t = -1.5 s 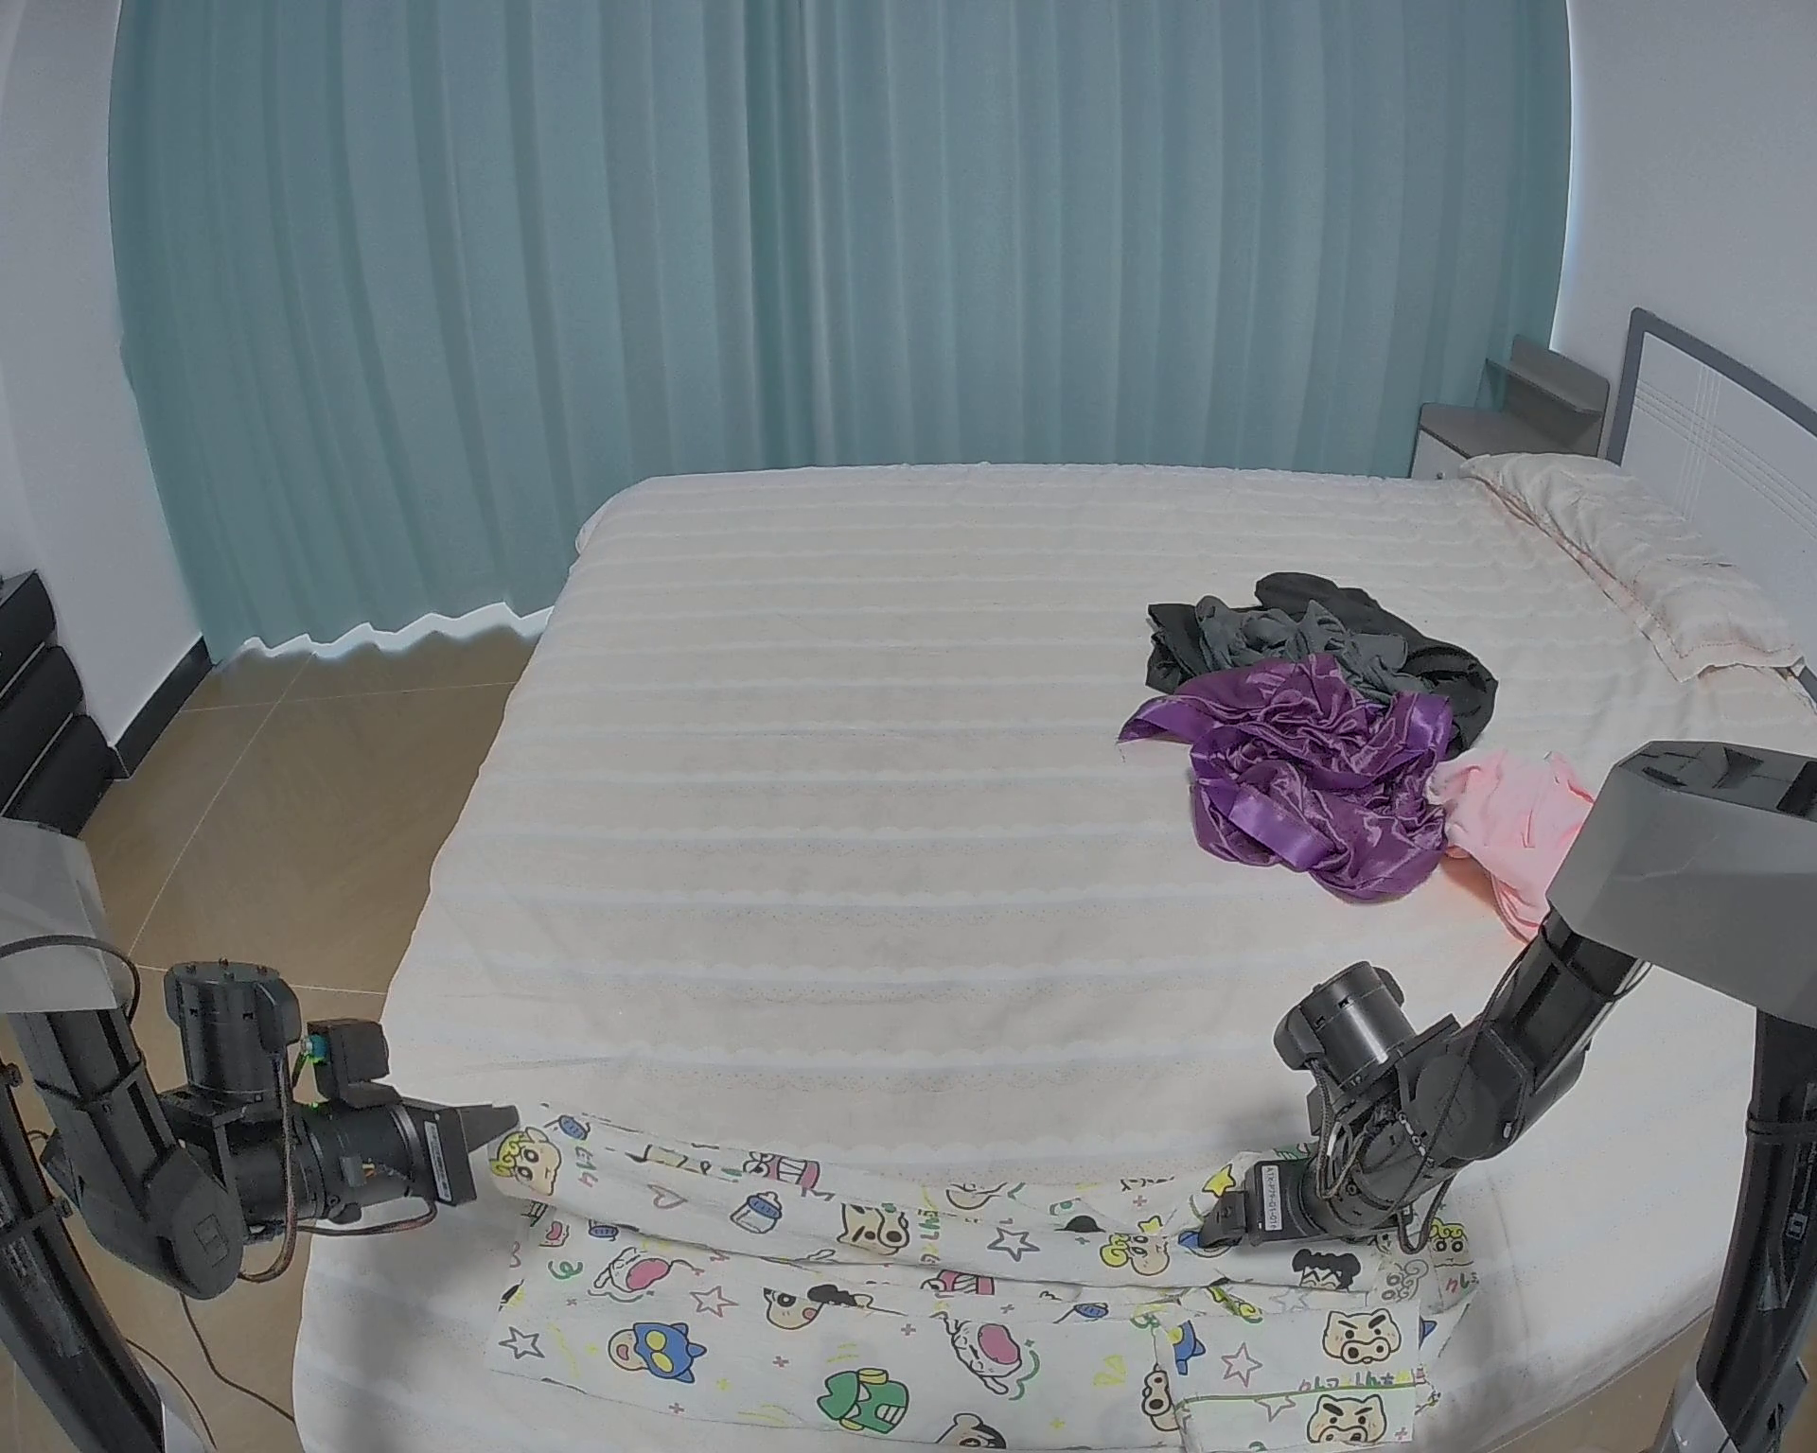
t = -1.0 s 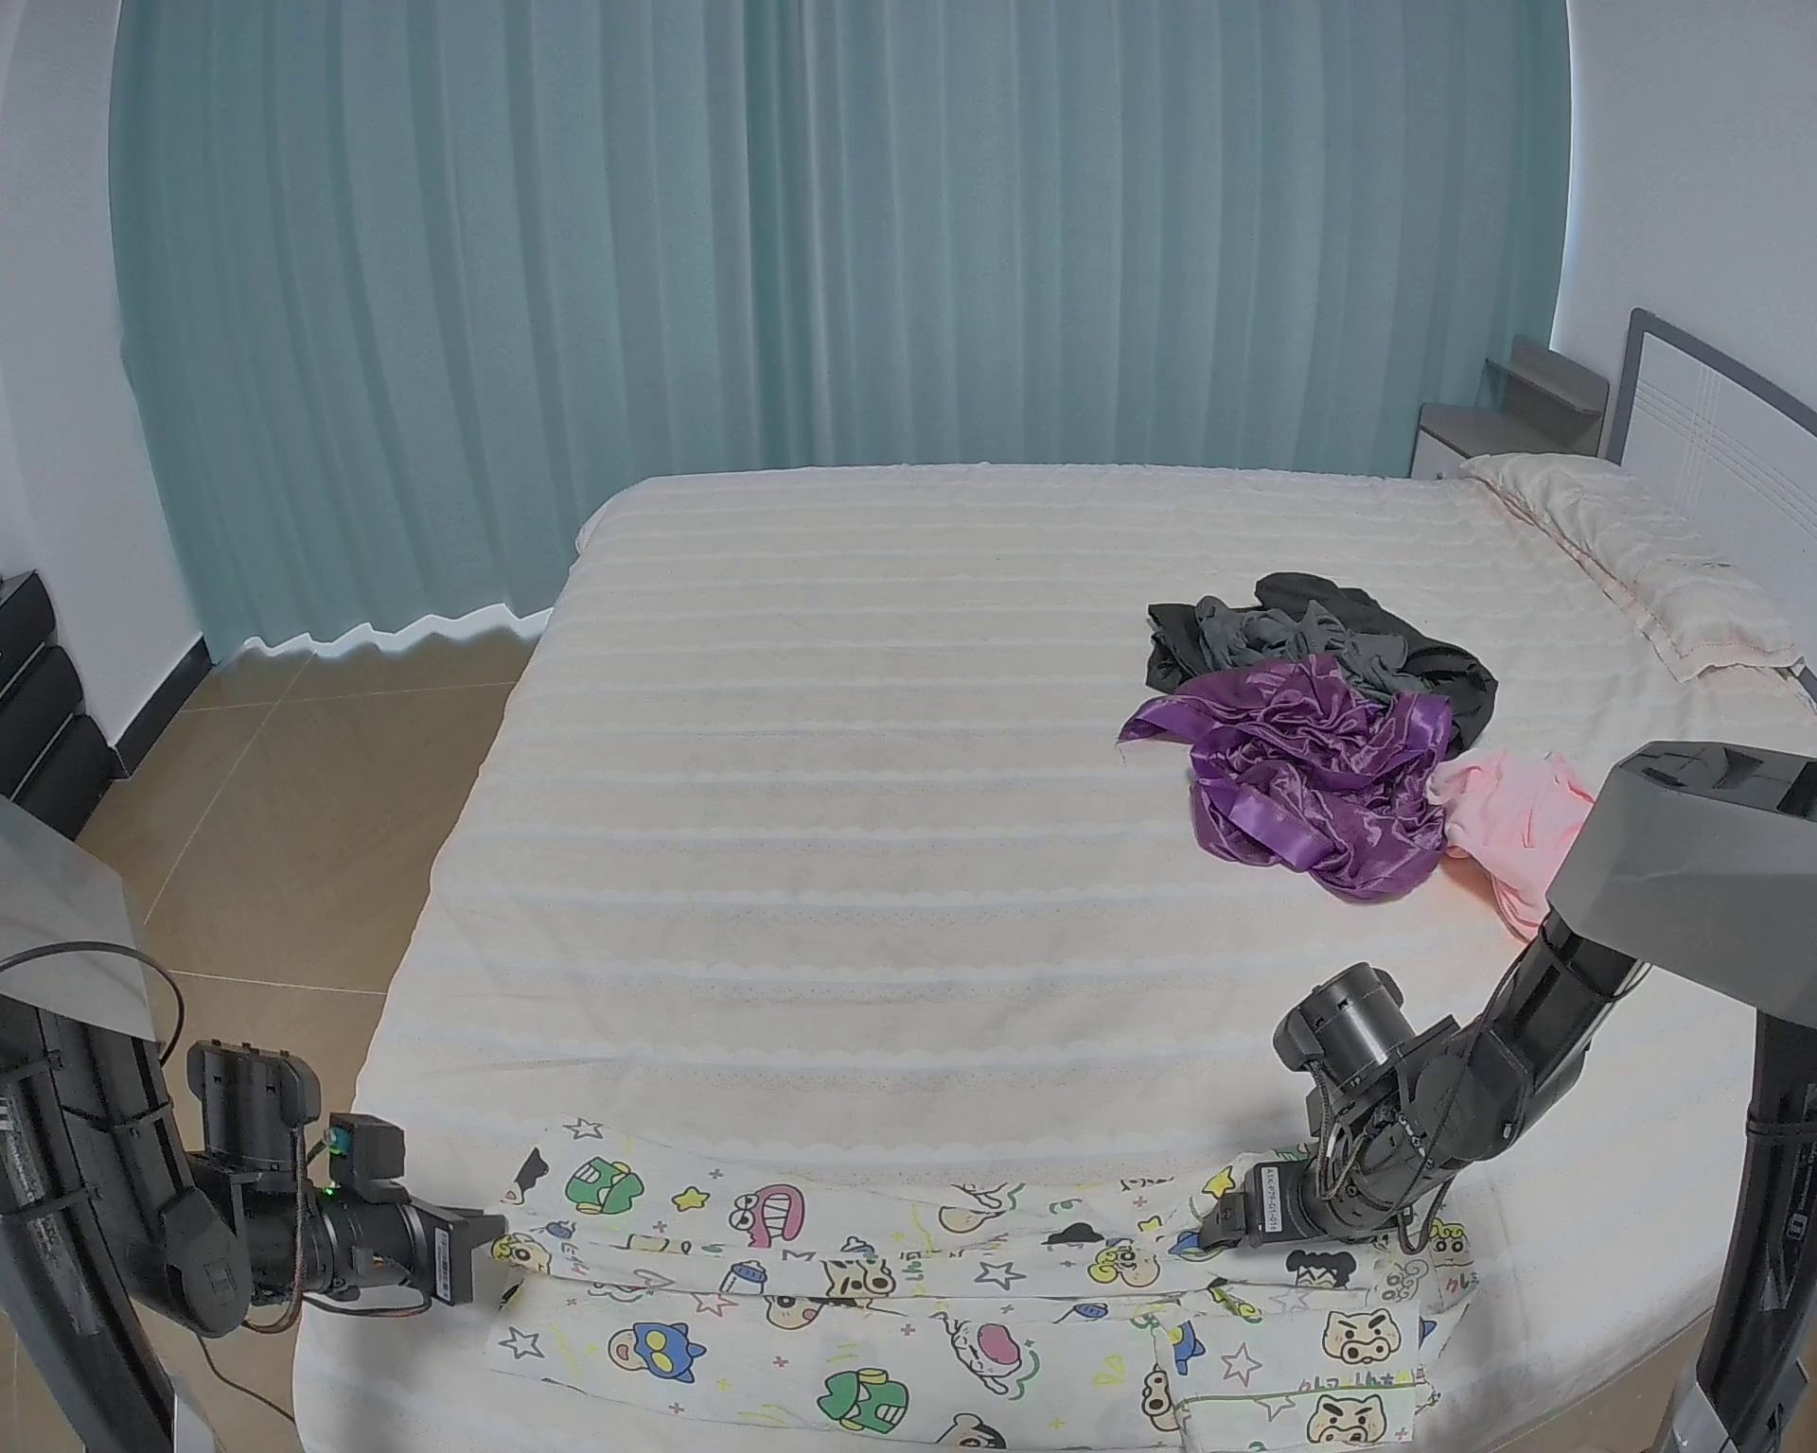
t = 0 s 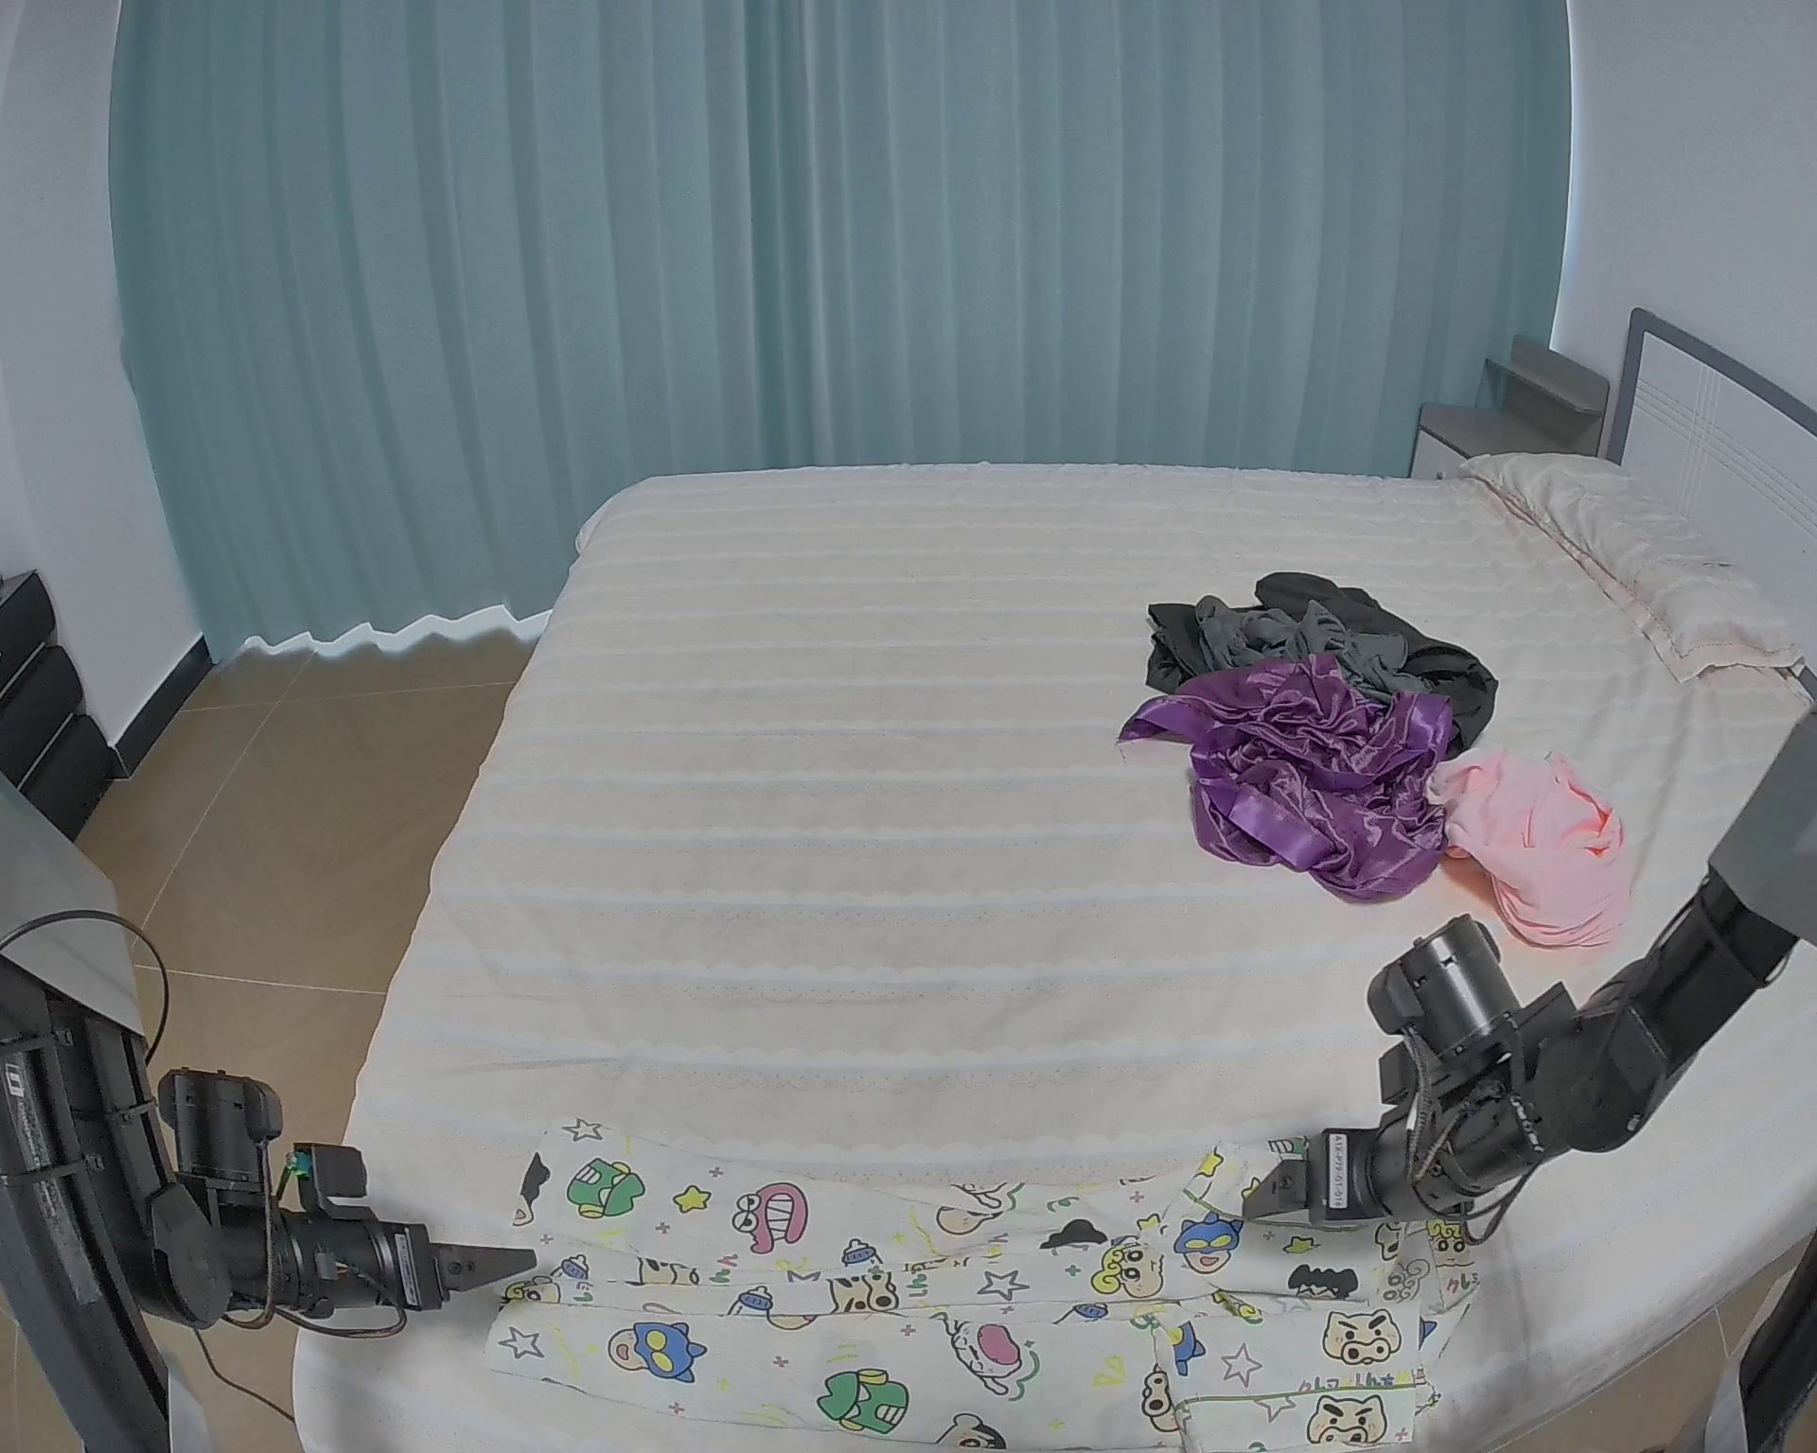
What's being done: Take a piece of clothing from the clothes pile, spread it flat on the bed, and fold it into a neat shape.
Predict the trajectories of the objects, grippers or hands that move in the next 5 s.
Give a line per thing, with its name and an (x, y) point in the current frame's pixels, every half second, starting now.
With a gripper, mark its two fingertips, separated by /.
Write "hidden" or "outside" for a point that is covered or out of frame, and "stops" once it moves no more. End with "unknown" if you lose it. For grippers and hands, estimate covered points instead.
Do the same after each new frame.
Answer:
robot's left gripper: (440, 1255)/(525, 1255) (429, 1251)/(497, 1220) (424, 1254)/(490, 1221) (424, 1256)/(491, 1222) (425, 1256)/(491, 1222) (425, 1256)/(491, 1223) (427, 1249)/(492, 1212) (503, 1158)/(578, 1113) (521, 1179)/(609, 1156) (567, 1174)/(593, 1168) (573, 1141)/(577, 1141)
robot's right gripper: (1264, 1213)/(1390, 1211) (1324, 1245)/(1441, 1242) (1323, 1269)/(1430, 1276) (1305, 1237)/(1406, 1260) (1318, 1238)/(1369, 1250) (1371, 1252)/(1375, 1253) (1362, 1261)/(1413, 1273) (1343, 1235)/(1438, 1260) stops

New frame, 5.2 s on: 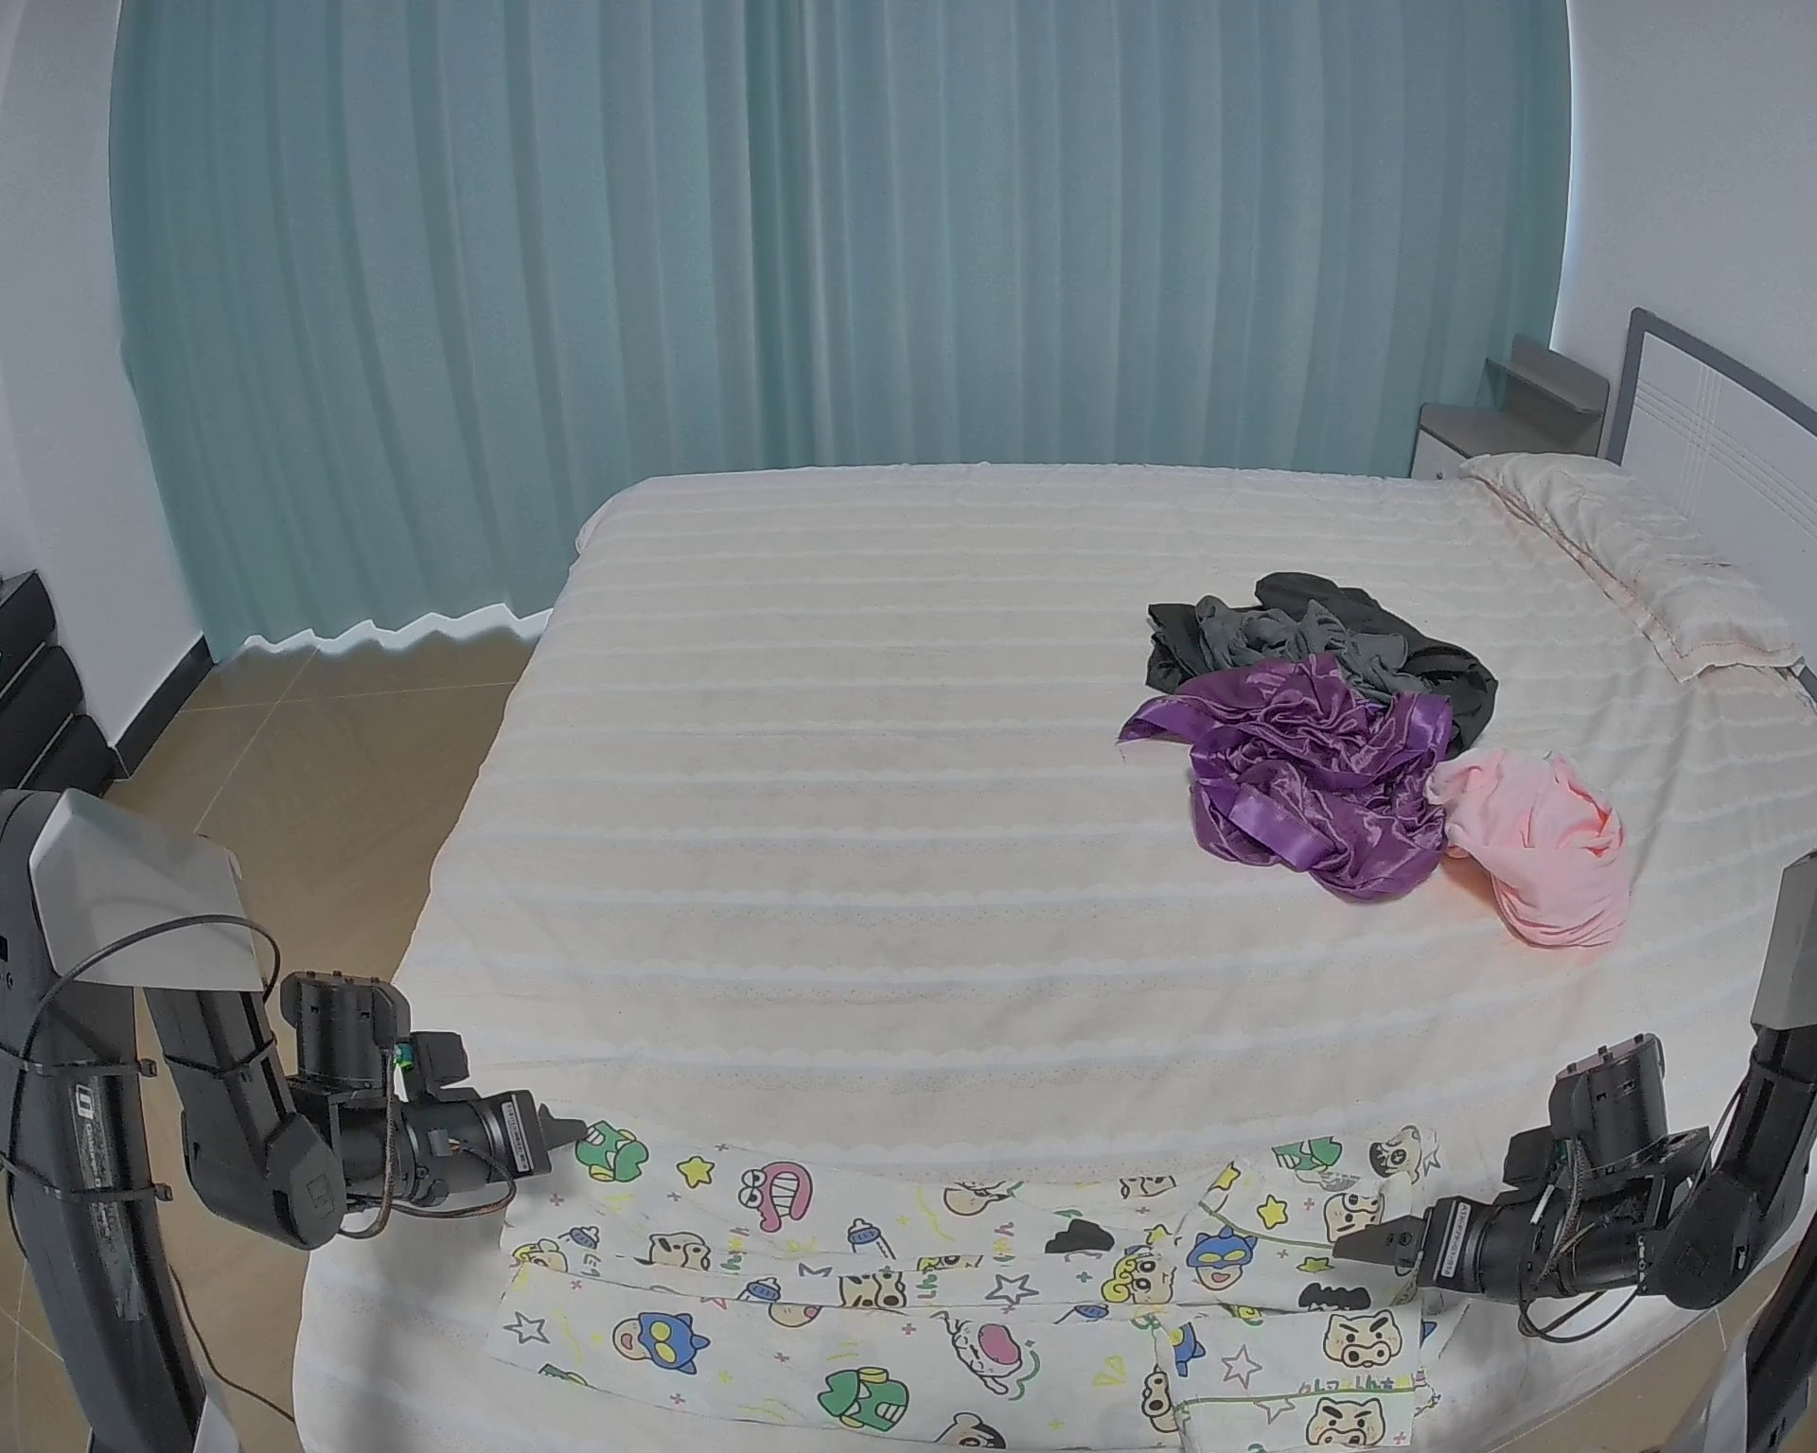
white cartoon-print garment: (991, 1297) (991, 1296) (991, 1295) (991, 1294) (991, 1294) (990, 1294) (985, 1290) (973, 1275) (964, 1264) (972, 1272) (986, 1286)
robot's left gripper: (578, 1128)/(582, 1127) (555, 1118)/(613, 1101) (509, 1172)/(600, 1160) (507, 1188)/(595, 1180) (529, 1190)/(616, 1185) (558, 1182)/(562, 1182) (552, 1116)/(556, 1115) (545, 1040)/(549, 1039) (564, 984)/(567, 983) (543, 1097)/(547, 1097) (525, 1193)/(529, 1194)

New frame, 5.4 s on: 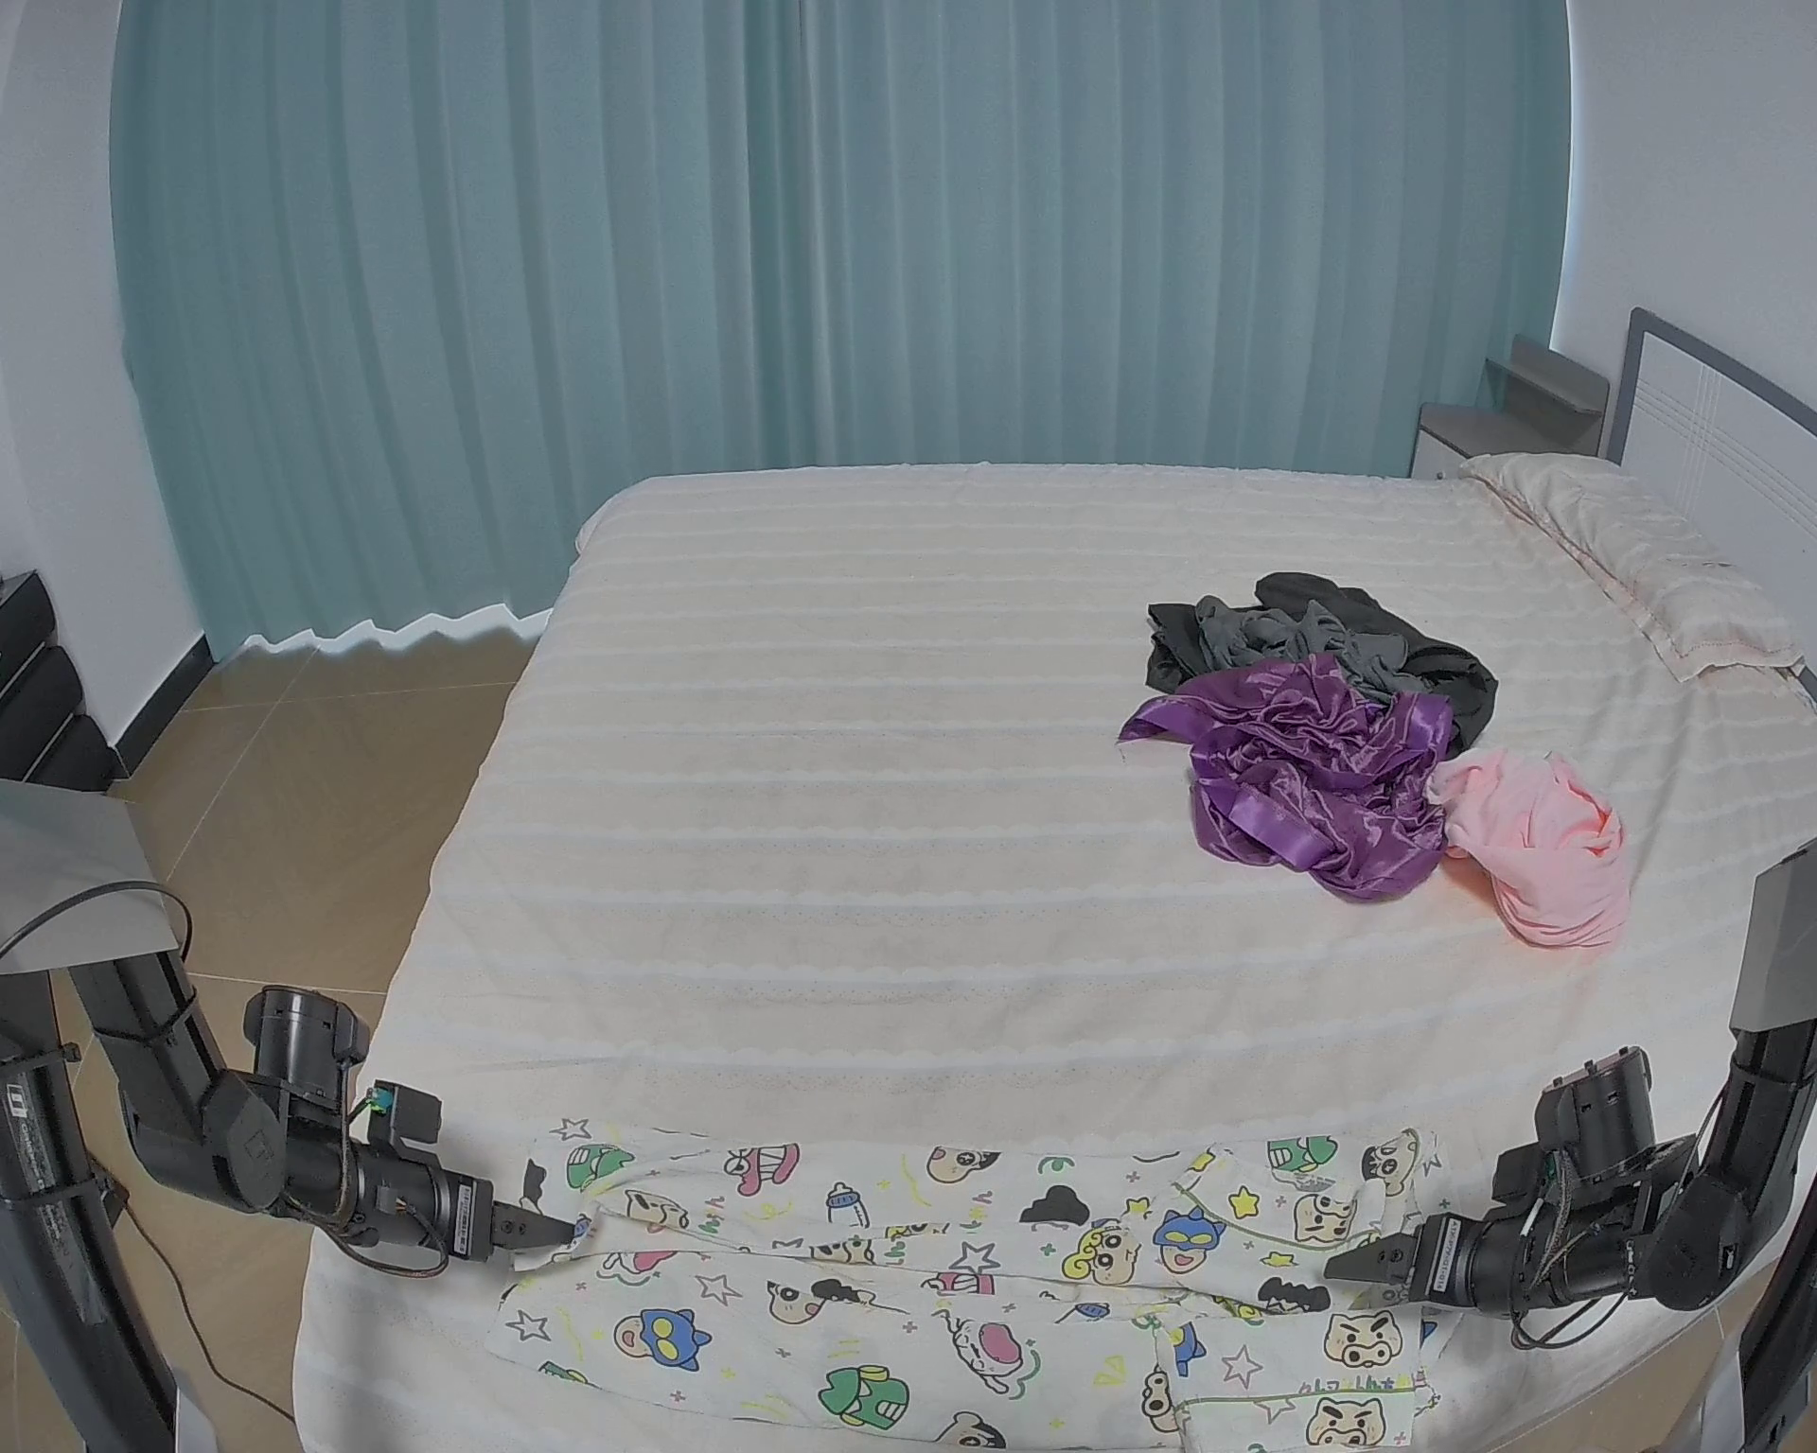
white cartoon-print garment: (991, 1288) (988, 1288) (988, 1288) (988, 1288) (988, 1288) (988, 1288) (988, 1288) (983, 1284) (878, 1258) (715, 1208) (702, 1203)
robot's left gripper: (478, 1212)/(572, 1236) (406, 1197)/(498, 1199) (483, 1179)/(580, 1166) (500, 1245)/(618, 1270) (489, 1223)/(603, 1240) (514, 1244)/(629, 1261) (560, 1258)/(645, 1267) (586, 1252)/(594, 1253) (459, 1173)/(466, 1172) (268, 1023)/(274, 1021) (344, 1030)/(352, 1029)
robot's right gripper: (1331, 1267)/(1426, 1290) (1331, 1265)/(1426, 1288) (1336, 1257)/(1430, 1282) (1336, 1256)/(1431, 1280) (1339, 1251)/(1433, 1276) (1351, 1229)/(1443, 1257) (1354, 1219)/(1445, 1247) (1367, 1203)/(1455, 1235) (1370, 1196)/(1457, 1229) (1373, 1189)/(1460, 1222) (1376, 1181)/(1462, 1215)

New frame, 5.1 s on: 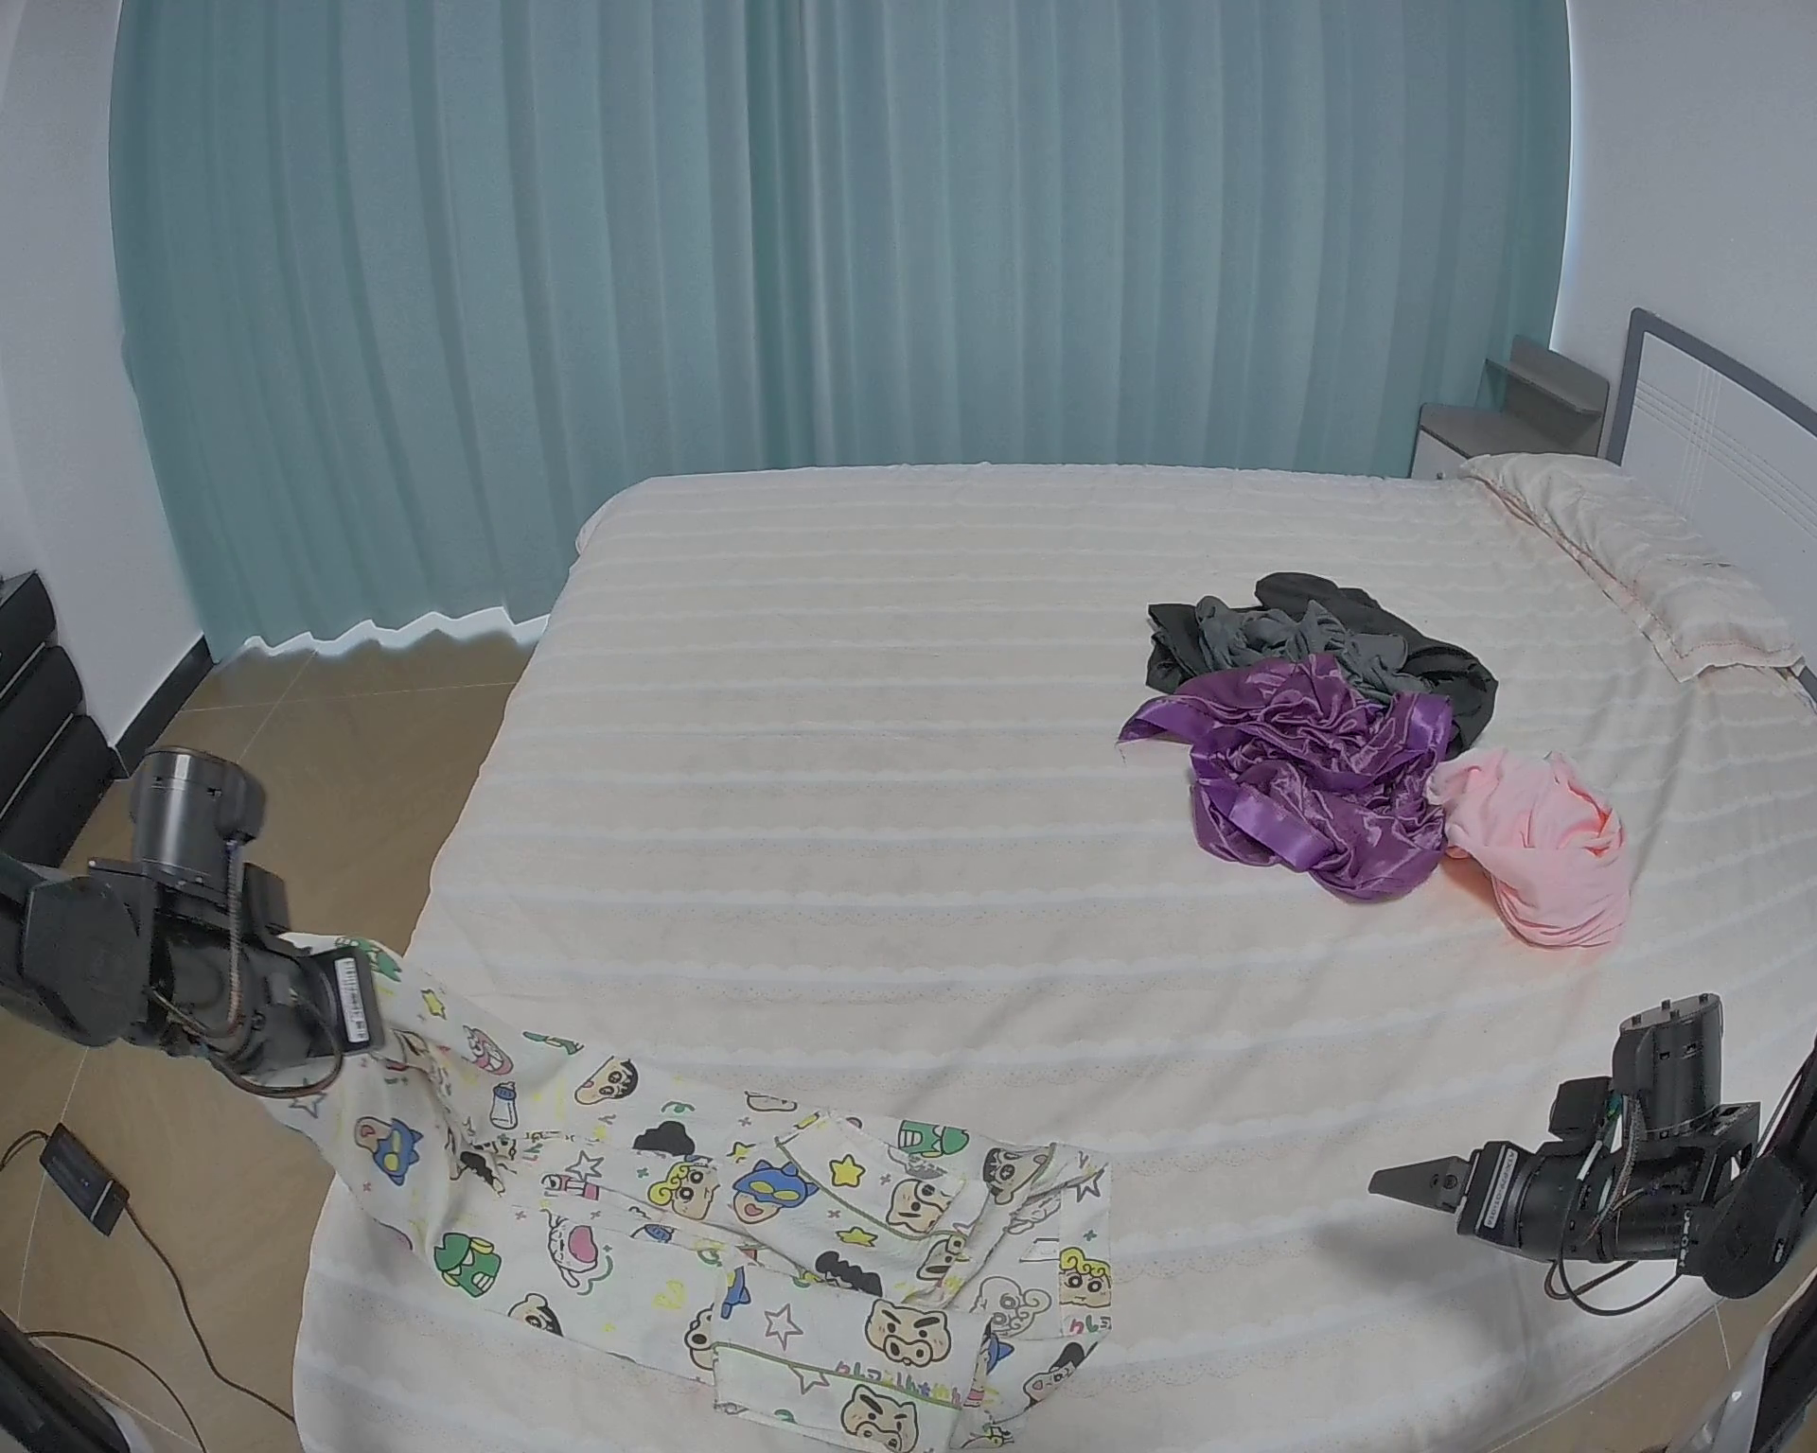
white cartoon-print garment: (710, 1206) (801, 1237) (817, 1248) (833, 1260) (848, 1264) (858, 1243) (868, 1222) (904, 1216) (949, 1228) stops
robot's left gripper: (387, 1036)/(396, 1035) (713, 1141)/(725, 1139) (904, 1219)/(925, 1217) (853, 1252)/(1045, 1238) (642, 1246)/(809, 1193) (585, 1298)/(725, 1231) (571, 1260)/(681, 1167) (550, 1252)/(642, 1149) (564, 1267)/(657, 1169) (573, 1276)/(668, 1180) (575, 1282)/(671, 1188)
robot's right gripper: (1376, 1181)/(1462, 1215) (1378, 1176)/(1463, 1209) (1375, 1176)/(1461, 1209) (1373, 1177)/(1458, 1210) (1287, 1155)/(1371, 1198) (1116, 1072)/(1217, 1119) (1068, 1085)/(1173, 1129) (1056, 1080)/(1156, 1134) (1096, 1093)/(1196, 1147) (1153, 1098)/(1159, 1102) (1188, 1101)/(1199, 1108)

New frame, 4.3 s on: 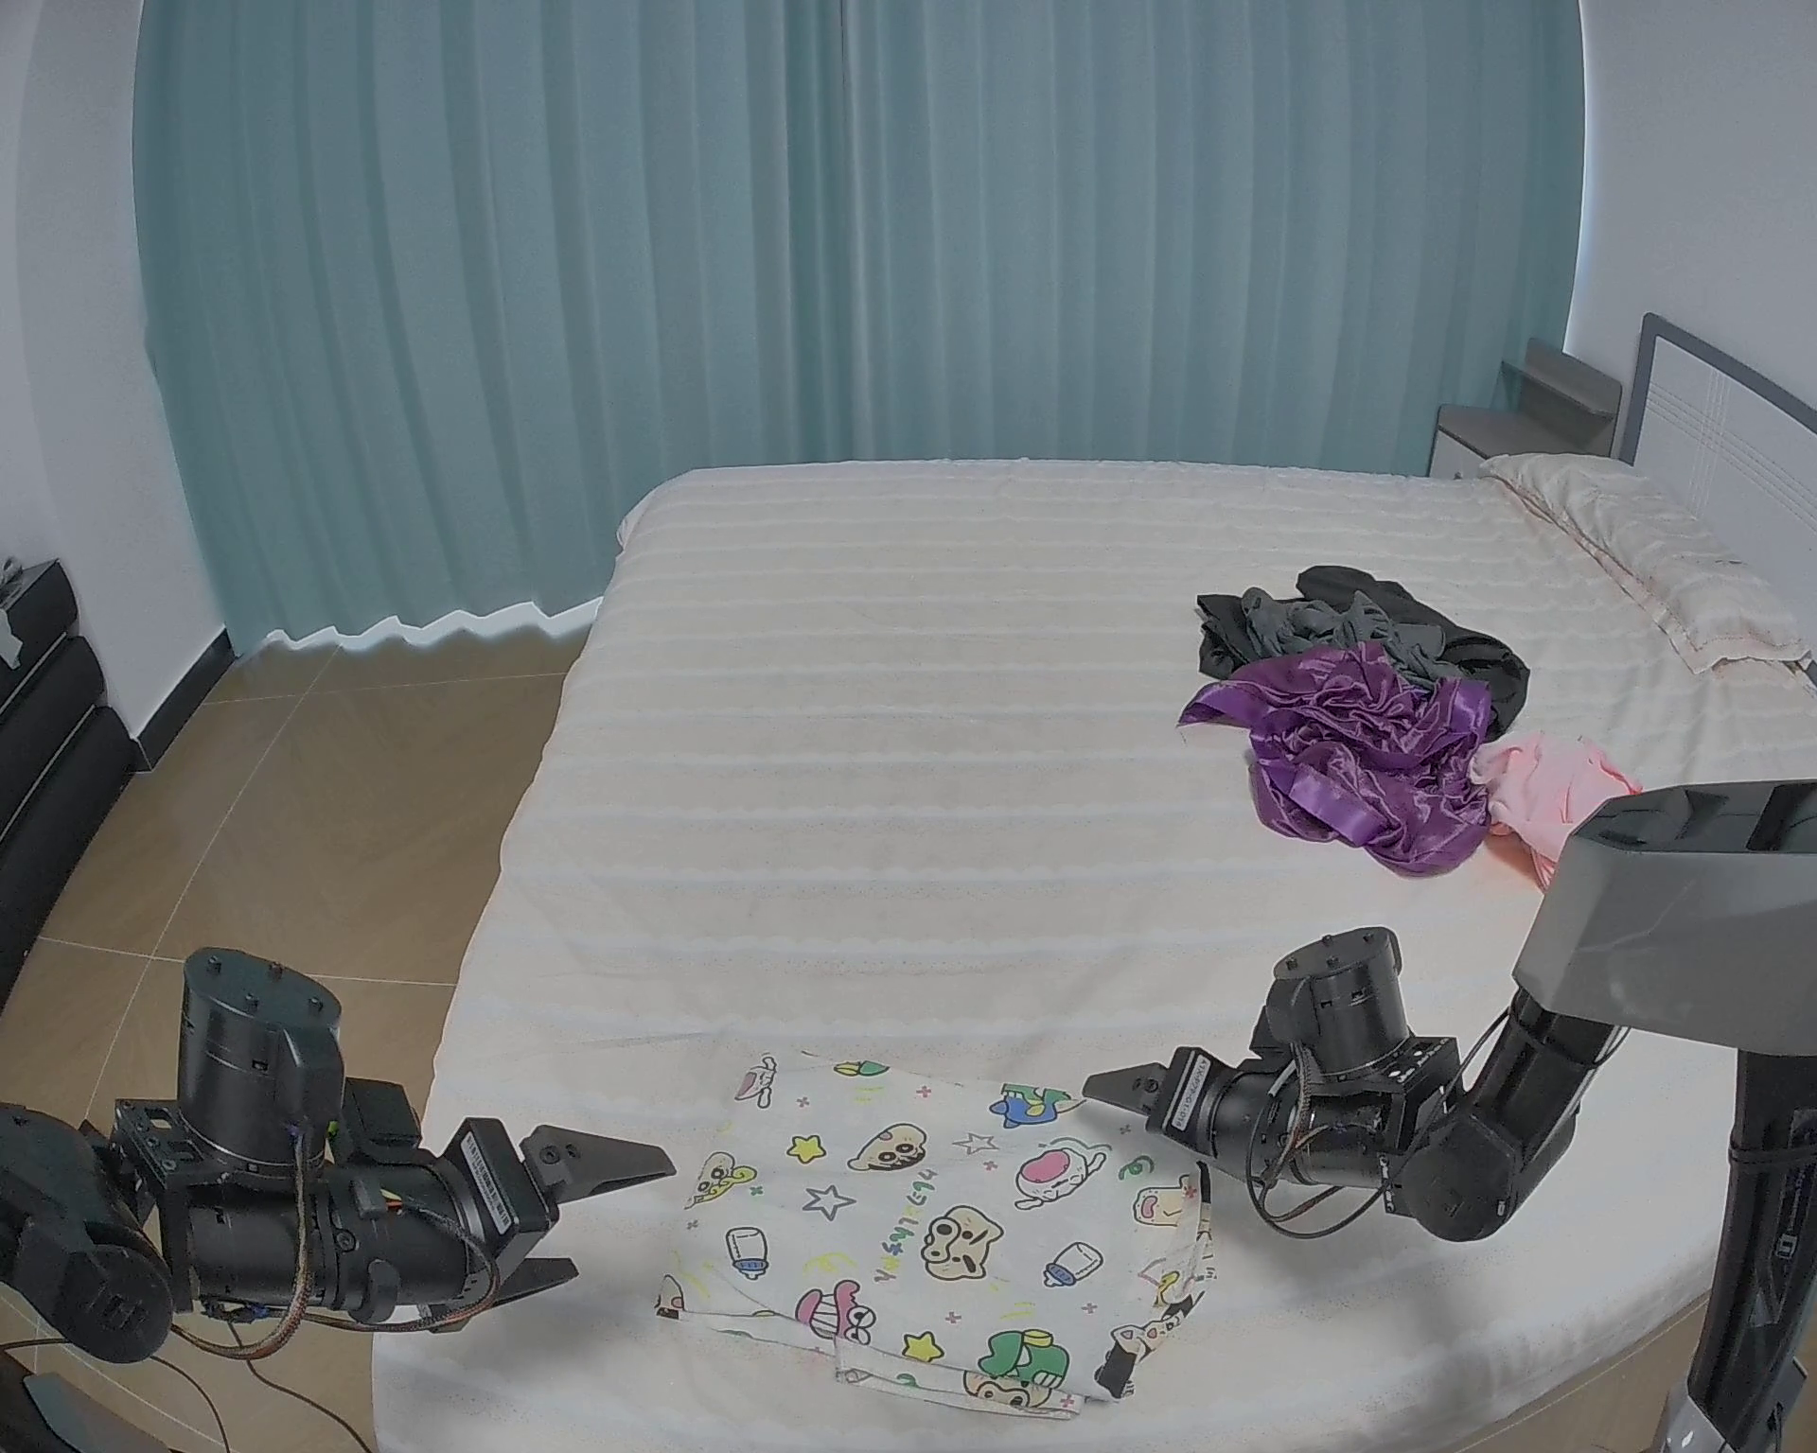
robot's left gripper: (572, 1271)/(666, 1174) (574, 1279)/(670, 1185) (579, 1283)/(675, 1189) (589, 1284)/(683, 1192) (592, 1292)/(688, 1203) (592, 1291)/(688, 1202) (593, 1294)/(688, 1204) (592, 1295)/(688, 1206) (594, 1293)/(691, 1205) (635, 1215)/(746, 1157) (697, 1186)/(815, 1155)
robot's right gripper: (1104, 1089)/(1164, 1123) (1185, 1096)/(1189, 1098) (1166, 1068)/(1258, 1125) (1117, 1240)/(1232, 1260) (1042, 1327)/(1163, 1328) (1072, 1352)/(1110, 1352) (1115, 1355)/(1122, 1354) (1145, 1378)/(1151, 1377) (1084, 1399)/(1210, 1374) (1125, 1305)/(1248, 1303) (1102, 1260)/(1227, 1272)

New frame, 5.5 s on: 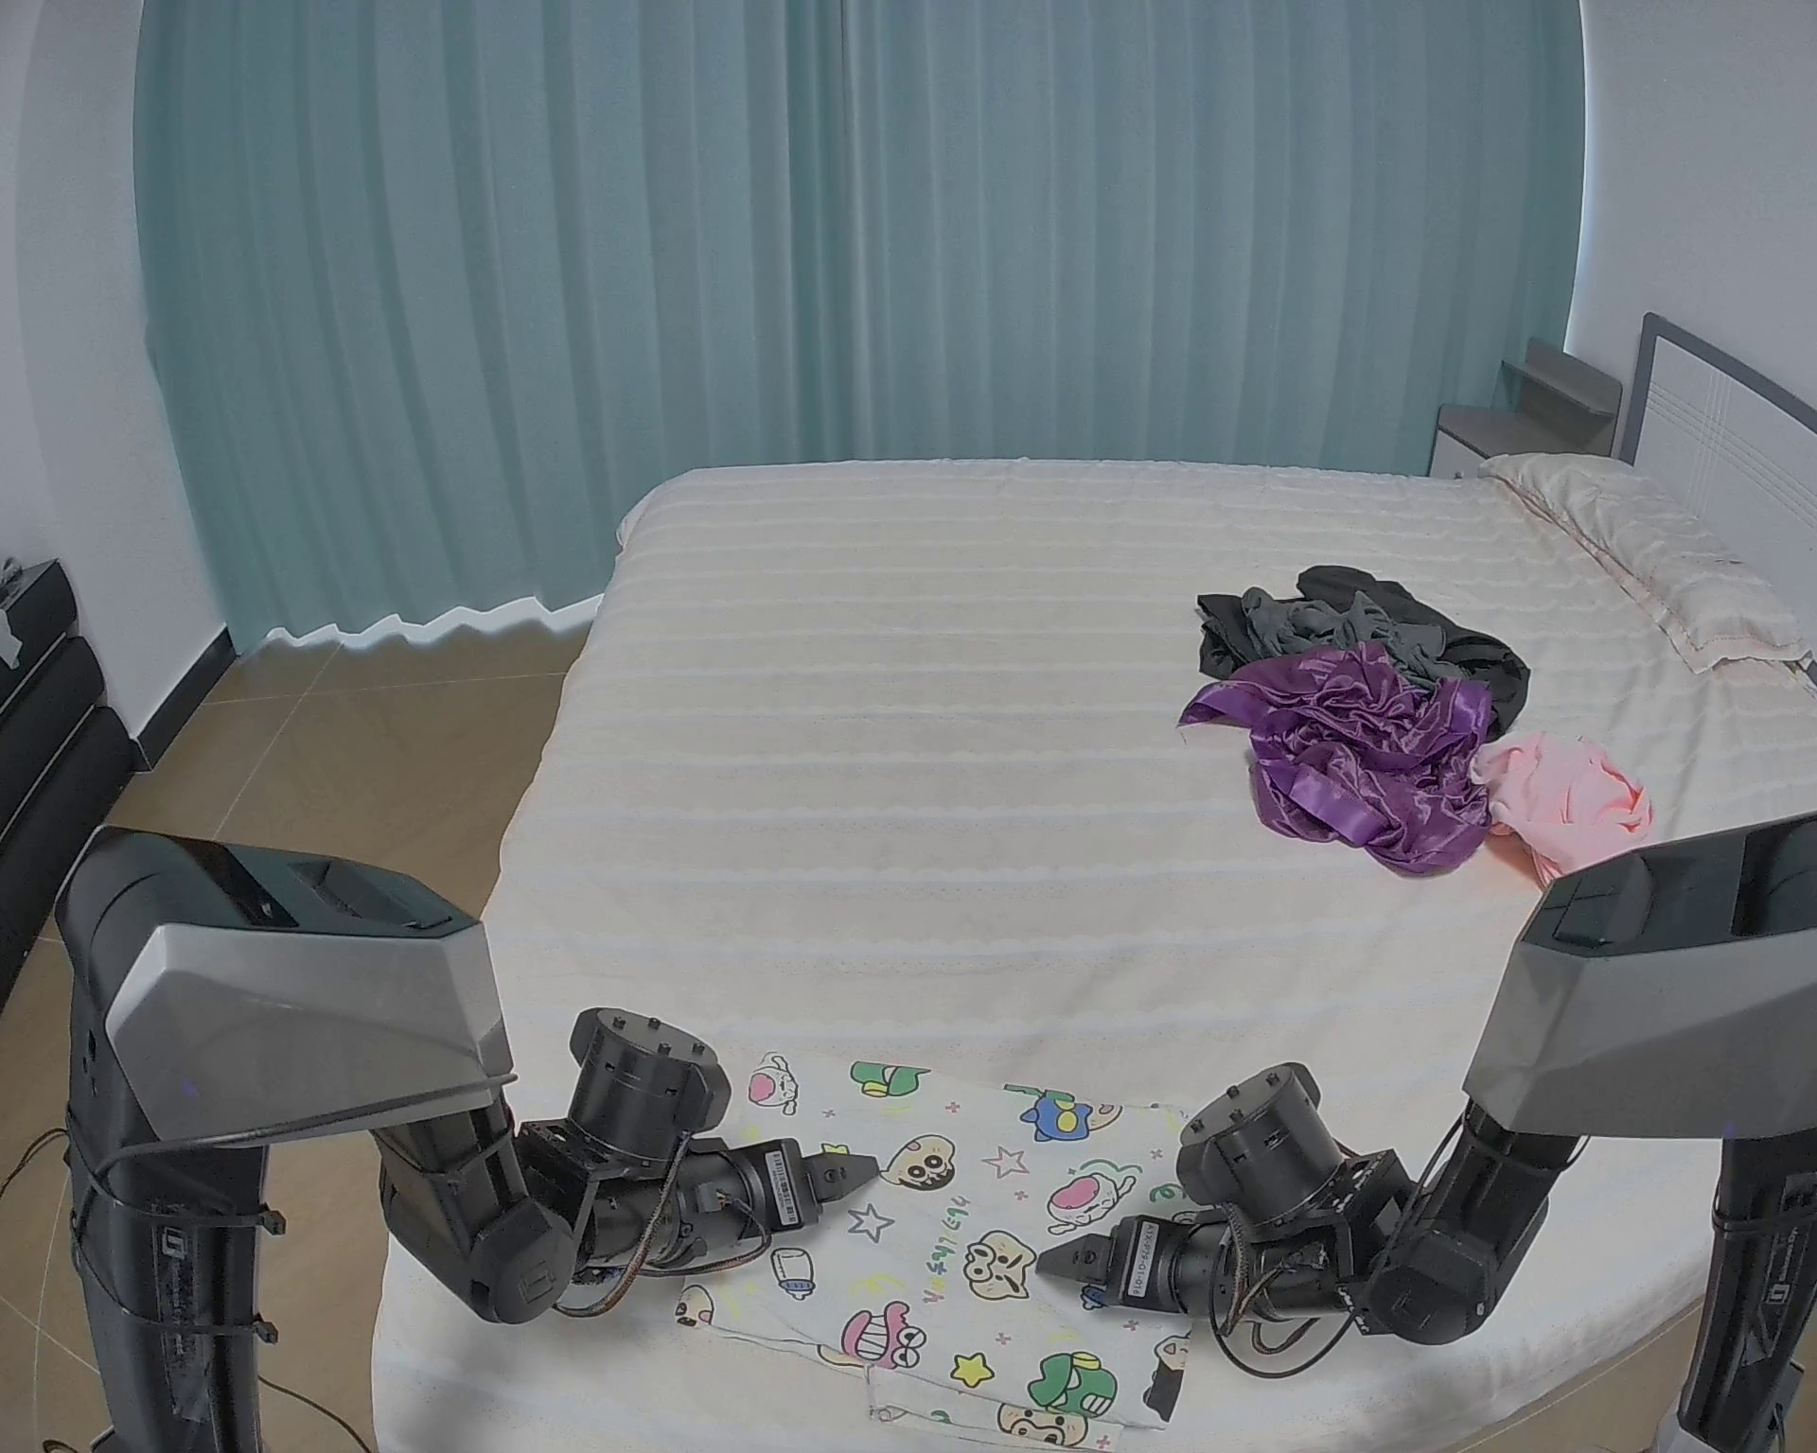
white cartoon-print garment: (971, 1246) (966, 1248) (968, 1249) (966, 1242) (972, 1232) (981, 1222) (988, 1215) (980, 1226) (951, 1254) (929, 1260) (920, 1263)
robot's left gripper: (748, 1196)/(869, 1171) (822, 1214)/(833, 1212) (806, 1212)/(819, 1208) (802, 1189)/(815, 1185) (810, 1176)/(822, 1171) (811, 1173)/(824, 1169) (814, 1171)/(826, 1166) (805, 1190)/(817, 1186) (771, 1210)/(783, 1206) (684, 1235)/(804, 1207) (672, 1219)/(784, 1169)
robot's right gripper: (1044, 1258)/(1167, 1282) (1088, 1255)/(1097, 1257) (1108, 1235)/(1116, 1237) (1112, 1229)/(1120, 1231) (1129, 1201)/(1137, 1204) (1144, 1186)/(1151, 1189) (1158, 1171)/(1165, 1174) (1164, 1177)/(1172, 1179) (1147, 1211)/(1155, 1213) (1103, 1226)/(1218, 1244) (1083, 1302)/(1198, 1293)

